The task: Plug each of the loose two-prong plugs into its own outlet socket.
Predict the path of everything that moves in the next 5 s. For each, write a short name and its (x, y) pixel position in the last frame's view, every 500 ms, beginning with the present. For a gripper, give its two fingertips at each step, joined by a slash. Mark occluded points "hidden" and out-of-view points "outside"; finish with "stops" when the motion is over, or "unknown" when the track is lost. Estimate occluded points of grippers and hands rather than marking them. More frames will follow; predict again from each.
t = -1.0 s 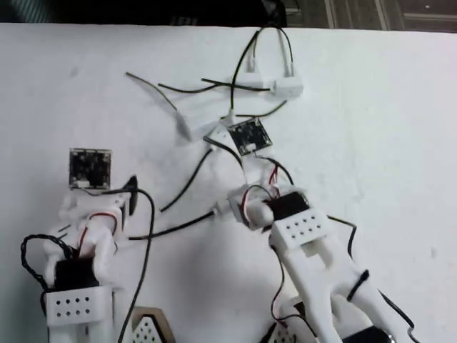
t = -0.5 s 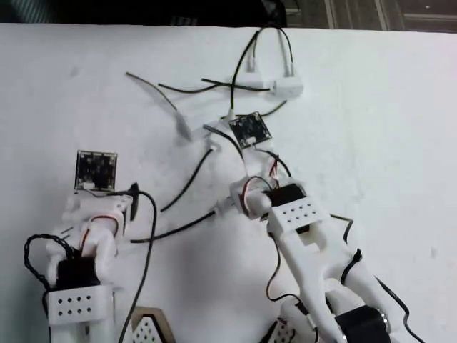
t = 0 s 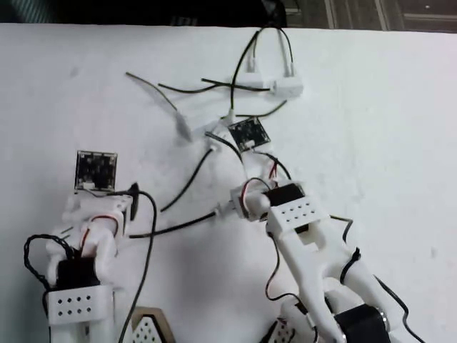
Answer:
white socket with plug and black cords: (234, 204) (232, 207) (231, 208) (231, 208) (230, 209) (227, 207) (225, 200) (226, 190) stops
left gripper: (135, 184)/(121, 191) (135, 184)/(121, 191) (135, 184)/(121, 191) (135, 184)/(121, 192) (136, 186)/(123, 193) (137, 188)/(125, 195) (137, 189)/(125, 195) (137, 189)/(125, 195) (146, 199)/(135, 198) (149, 198)/(138, 197) (147, 189)/(136, 193)
right gripper: (231, 196)/(240, 213) (228, 199)/(238, 216) (227, 199)/(237, 217) (227, 200)/(237, 217) (227, 200)/(236, 218) (227, 198)/(238, 218) (235, 188)/(246, 212) (245, 173)/(257, 197) (257, 194)/(269, 202) (262, 210)/(275, 209) (264, 217)/(276, 215)

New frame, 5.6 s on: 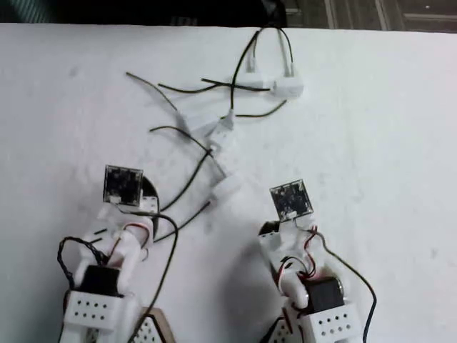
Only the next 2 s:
left gripper: (144, 177)/(133, 187) (142, 188)/(132, 197) (152, 237)/(140, 233) stops
right gripper: (266, 224)/(277, 223) (266, 226)/(277, 224) (268, 239)/(279, 237) stops

